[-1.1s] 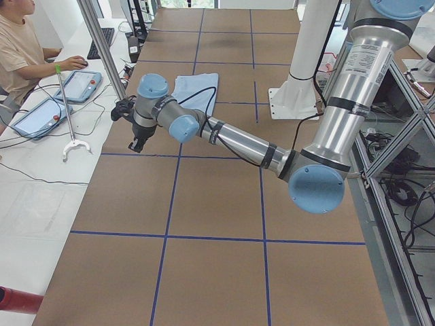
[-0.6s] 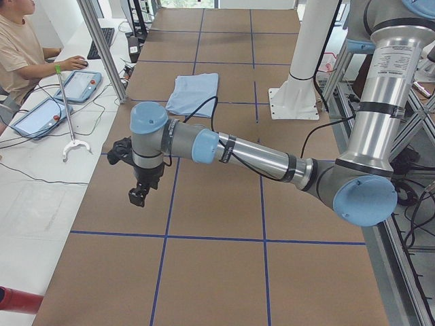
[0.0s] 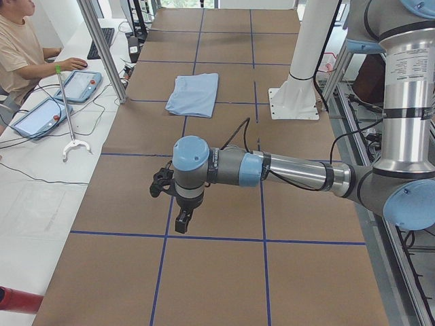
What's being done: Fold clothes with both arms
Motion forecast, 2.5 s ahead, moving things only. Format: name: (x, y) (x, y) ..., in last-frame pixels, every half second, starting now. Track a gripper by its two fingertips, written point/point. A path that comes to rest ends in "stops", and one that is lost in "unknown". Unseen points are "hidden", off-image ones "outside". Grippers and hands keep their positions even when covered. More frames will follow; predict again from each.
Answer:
robot's right gripper: (203, 8)/(204, 2) (207, 18)/(207, 12) (209, 20)/(208, 14) stops

